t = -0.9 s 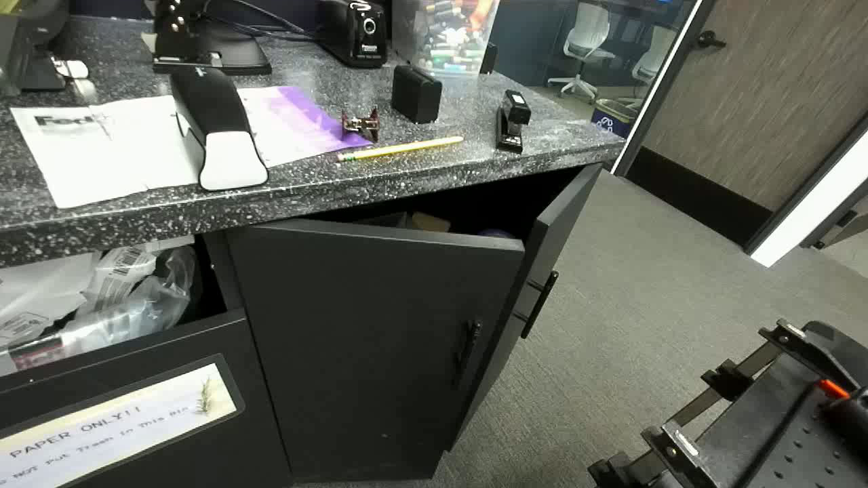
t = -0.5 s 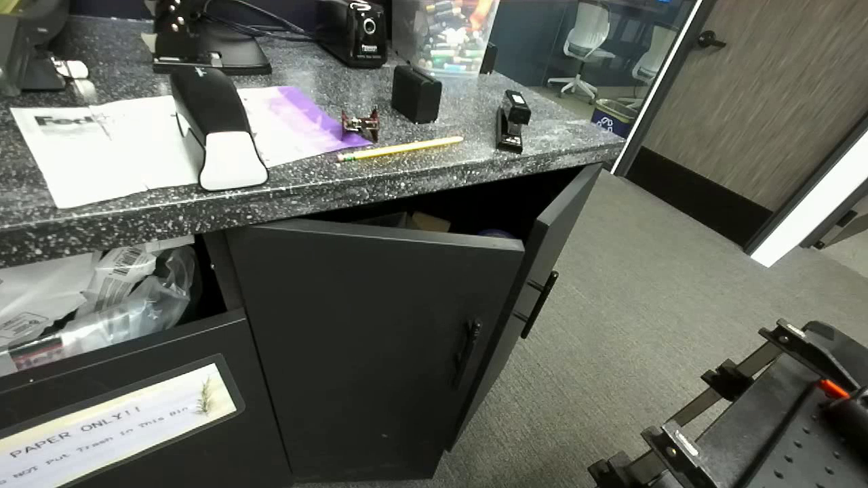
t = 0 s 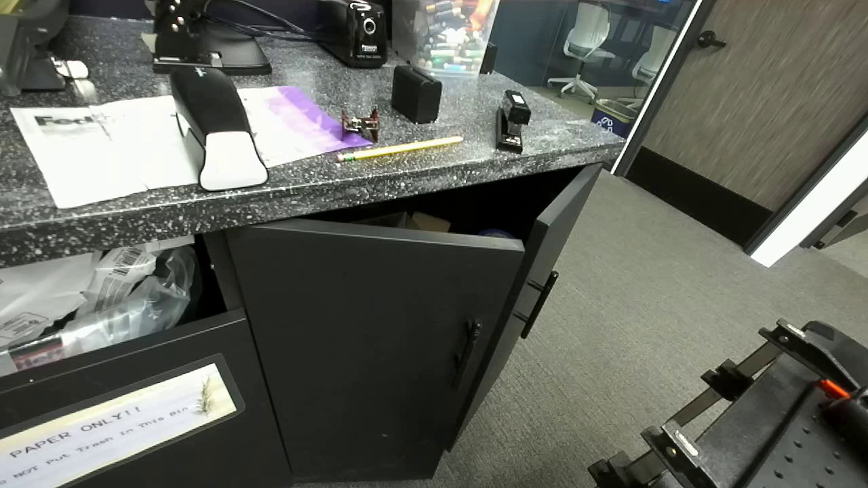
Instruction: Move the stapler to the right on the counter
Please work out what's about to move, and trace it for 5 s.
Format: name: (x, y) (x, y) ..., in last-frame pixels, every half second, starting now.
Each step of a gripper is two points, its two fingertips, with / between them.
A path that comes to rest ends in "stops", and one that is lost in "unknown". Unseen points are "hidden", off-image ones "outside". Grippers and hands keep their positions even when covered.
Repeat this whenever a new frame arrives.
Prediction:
small black stapler: (511, 121) (511, 121) (511, 121) (511, 121) (511, 121) (511, 121) (515, 122) (544, 114) (608, 113) (597, 117) (590, 118)
robot gripper: outside (823, 119)/(845, 123) (710, 107)/(746, 109) (588, 93)/(641, 93) (532, 91)/(590, 91) (503, 107)/(560, 110) (499, 126)/(532, 129) (537, 117)/(557, 115) (603, 115)/(618, 110) (593, 120)/(610, 114) (579, 118)/(614, 118)

